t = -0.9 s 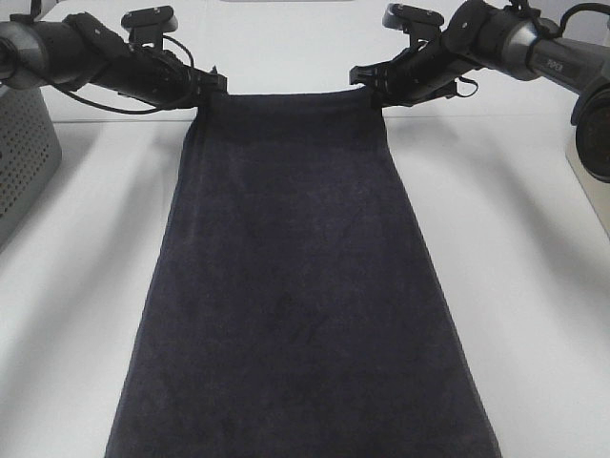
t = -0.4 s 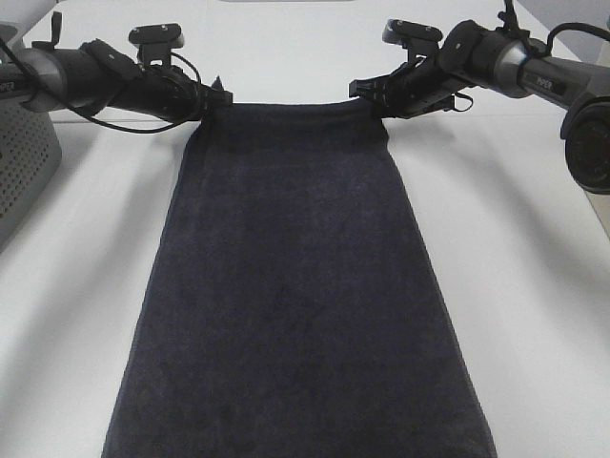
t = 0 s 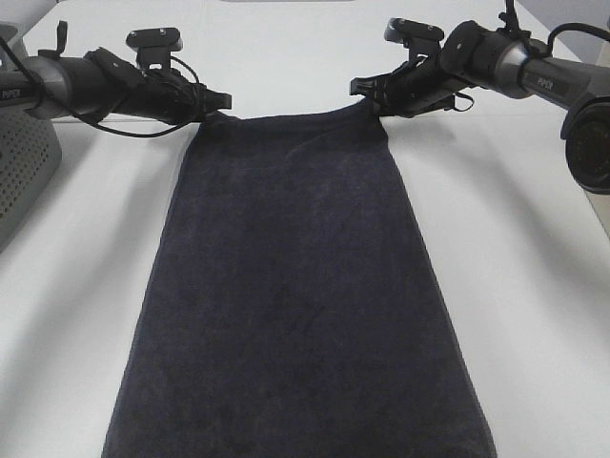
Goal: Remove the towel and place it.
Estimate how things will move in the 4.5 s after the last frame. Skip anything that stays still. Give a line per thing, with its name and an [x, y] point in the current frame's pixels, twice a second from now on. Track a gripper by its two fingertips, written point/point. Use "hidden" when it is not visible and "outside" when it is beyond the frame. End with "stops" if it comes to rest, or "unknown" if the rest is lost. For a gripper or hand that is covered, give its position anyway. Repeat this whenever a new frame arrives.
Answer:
left gripper: [213, 109]/[229, 102] [207, 94]/[228, 83] [162, 49]/[200, 47] [78, 32]/[140, 37] [60, 41]/[125, 48] outside outside outside outside outside
right gripper: [368, 101]/[376, 110] [366, 99]/[402, 107] [384, 55]/[431, 62] [402, 9]/[457, 18] outside outside outside outside outside outside

